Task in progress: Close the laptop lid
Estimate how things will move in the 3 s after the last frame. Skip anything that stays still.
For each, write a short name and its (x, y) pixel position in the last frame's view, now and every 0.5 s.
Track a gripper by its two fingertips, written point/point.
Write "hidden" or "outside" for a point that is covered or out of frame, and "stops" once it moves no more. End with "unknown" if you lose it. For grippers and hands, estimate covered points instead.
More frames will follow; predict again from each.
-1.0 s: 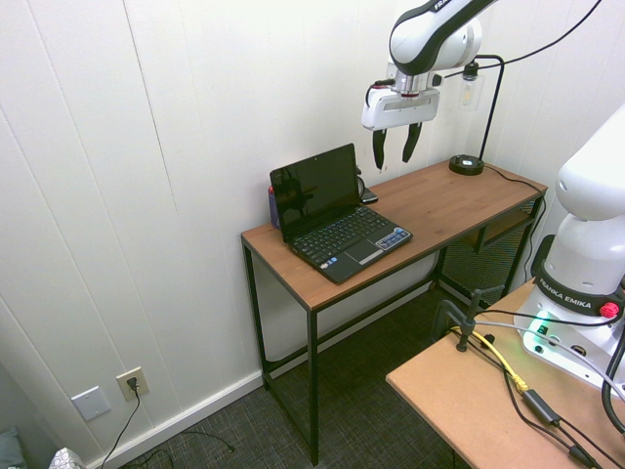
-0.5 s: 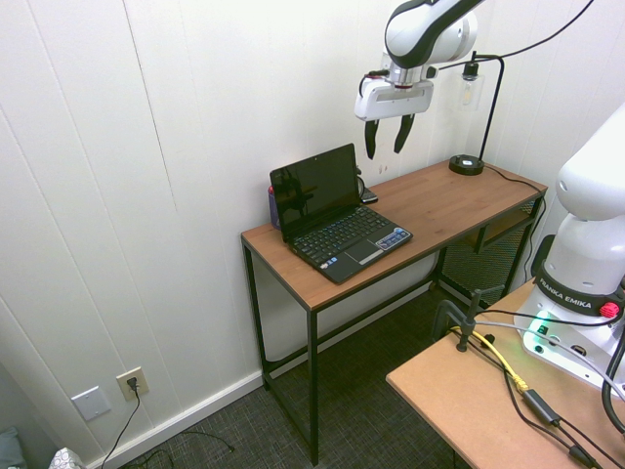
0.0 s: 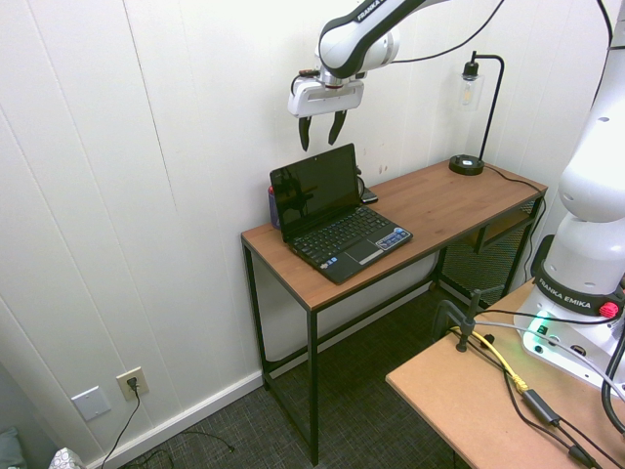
black laptop: (336, 215) (336, 215) (336, 215) (337, 216) (339, 218) (348, 232) (351, 240)
robot gripper: (306, 150)/(330, 145) (292, 153)/(313, 148) (293, 159)/(308, 155) (300, 167)/(310, 164) (311, 176)/(315, 175) (342, 199)/(345, 198) (362, 223)/(365, 222)

